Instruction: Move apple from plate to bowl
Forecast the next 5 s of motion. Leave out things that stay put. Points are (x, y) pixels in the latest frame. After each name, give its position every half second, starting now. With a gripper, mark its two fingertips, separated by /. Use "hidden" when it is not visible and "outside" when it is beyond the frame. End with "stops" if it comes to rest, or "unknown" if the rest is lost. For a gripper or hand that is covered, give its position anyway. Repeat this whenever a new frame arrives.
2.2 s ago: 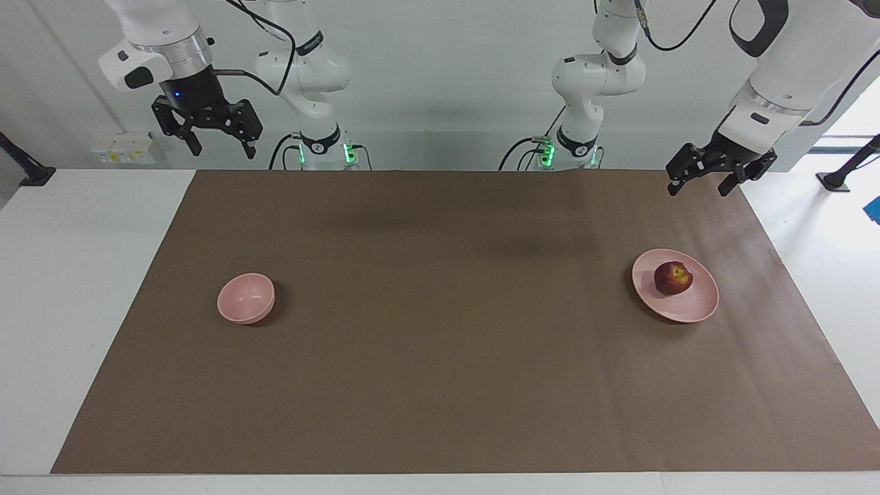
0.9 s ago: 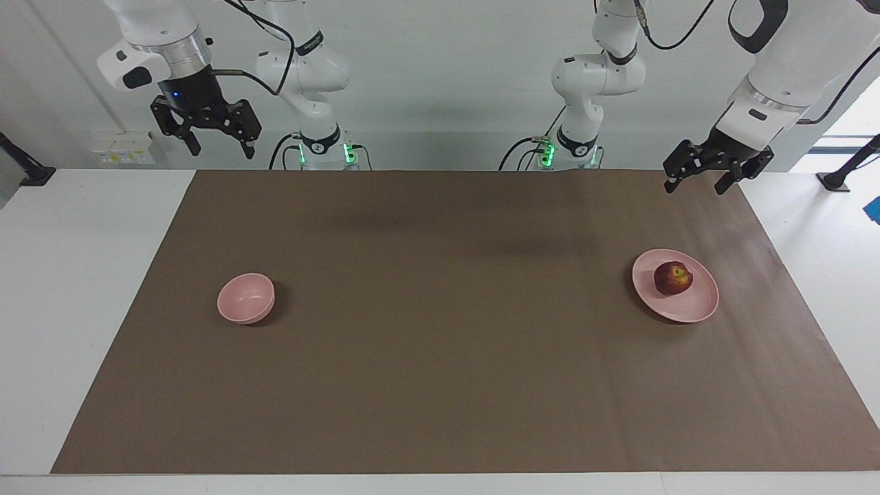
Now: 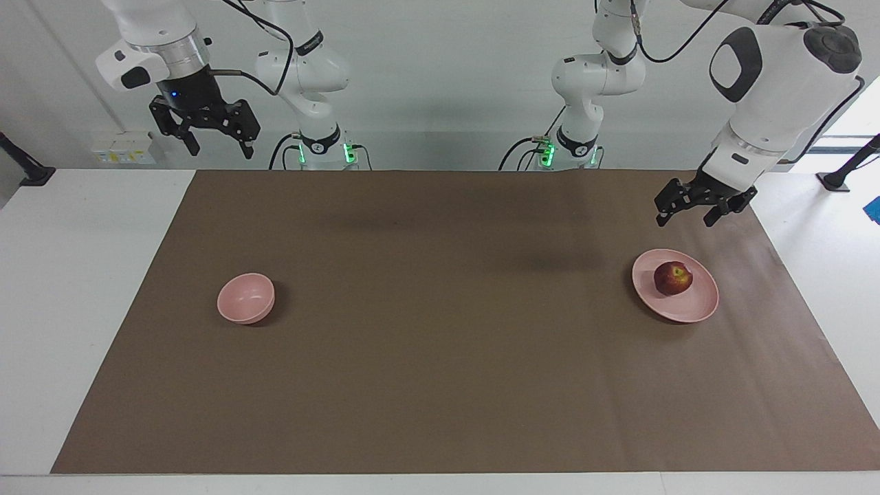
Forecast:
red apple: (672, 278) (672, 278) (672, 278) (673, 278) (673, 279) (675, 278) (676, 274) (666, 275) (597, 279) (526, 263) (464, 239)
robot's left gripper: (663, 222)/(707, 222) (663, 248)/(704, 246) (669, 267)/(708, 266) (667, 286)/(703, 285) (655, 285)/(690, 283) (657, 282)/(685, 282) (662, 281)/(690, 277) (626, 286)/(657, 285) (584, 288)/(613, 288) (508, 271)/(531, 266) (454, 248)/(468, 239)
robot's right gripper: (197, 151)/(247, 155) (197, 151)/(247, 155) (197, 151)/(247, 155) (197, 151)/(247, 155) (197, 151)/(247, 155) (197, 151)/(247, 155) (197, 151)/(247, 155) (207, 148)/(258, 147) (243, 174)/(286, 161) (285, 202)/(320, 180) (316, 204)/(343, 177)

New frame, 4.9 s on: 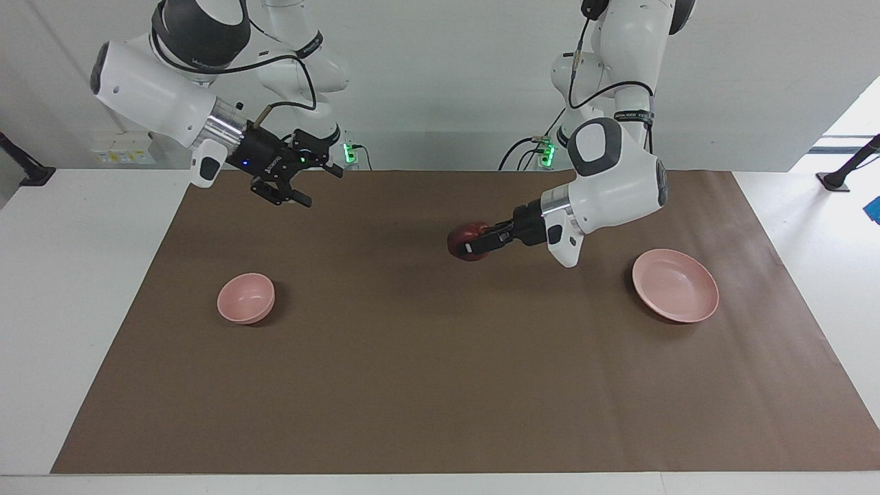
red apple: (467, 242) (431, 216) (395, 183) (380, 178) (365, 173) (357, 166) (353, 162) (351, 167) (348, 172) (321, 194) (278, 233)
robot's left gripper: (458, 251)/(473, 241) (422, 226)/(436, 215) (384, 195)/(402, 186) (360, 187)/(376, 177) (351, 181)/(367, 170) (339, 172)/(357, 163) (338, 172)/(356, 162) (337, 172)/(356, 162) (349, 185)/(371, 174) (382, 216)/(409, 209) (455, 236)/(478, 226)
robot's right gripper: (312, 203)/(341, 176) (342, 216)/(362, 186) (357, 204)/(371, 174) (354, 187)/(366, 155) (349, 184)/(359, 151) (351, 181)/(361, 148) (353, 180)/(362, 151) (353, 180)/(362, 151) (348, 184)/(359, 157) (317, 204)/(336, 179) (265, 242)/(295, 222)

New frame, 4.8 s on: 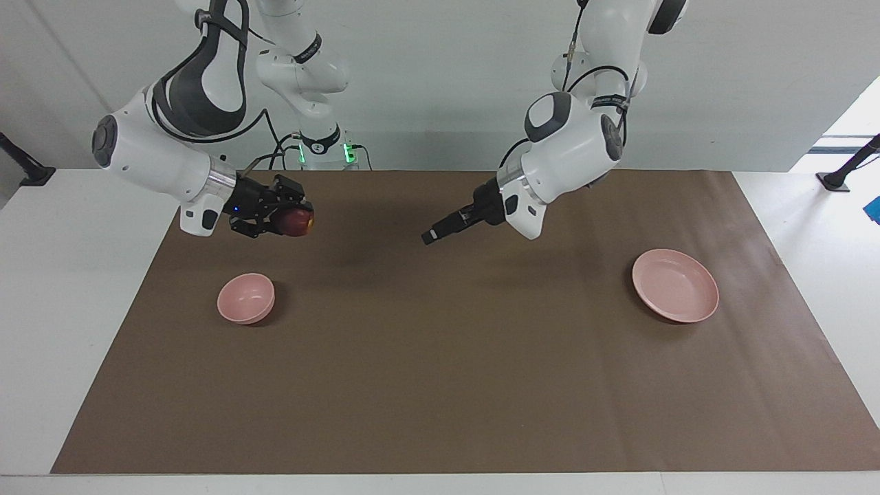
red apple: (291, 220) (256, 253) (248, 282) (243, 301) (246, 304) (247, 304) (247, 304) (247, 304) (246, 303) stops
robot's left gripper: (424, 239)/(447, 229) (498, 219)/(527, 210) (541, 215)/(572, 204) (572, 221)/(600, 207) (638, 230)/(670, 217) (666, 220)/(706, 218) (677, 207)/(719, 205) (676, 199)/(719, 196) (667, 179)/(711, 177) (665, 173)/(711, 175) (661, 173)/(707, 175)
robot's right gripper: (284, 229)/(310, 208) (237, 264)/(272, 245) (222, 303)/(256, 282) (224, 315)/(256, 293) (228, 315)/(258, 293) (228, 317)/(258, 295) (229, 317)/(260, 295) (231, 317)/(261, 296) (227, 318)/(262, 295) (217, 312)/(258, 294) (212, 263)/(261, 261)

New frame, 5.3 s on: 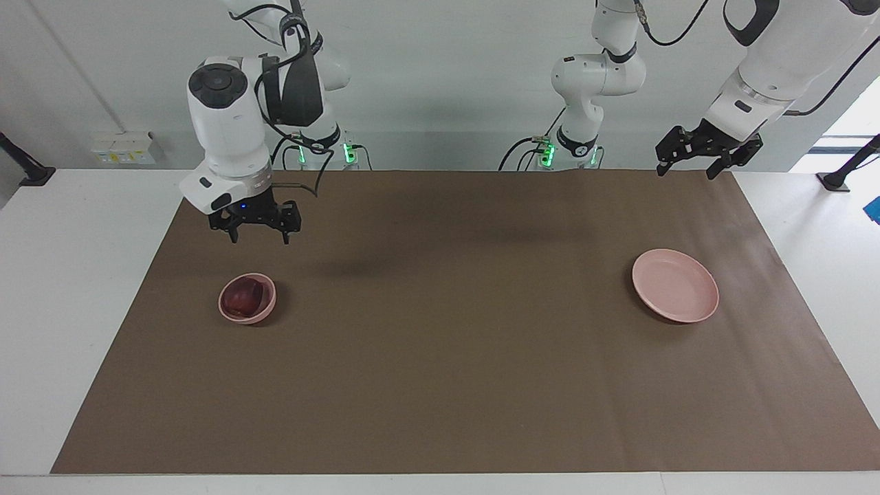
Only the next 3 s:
robot's right gripper: (239, 237)/(286, 238) (240, 189)/(288, 191) (185, 129)/(235, 132) (183, 128)/(232, 131) (182, 136)/(233, 136) stops

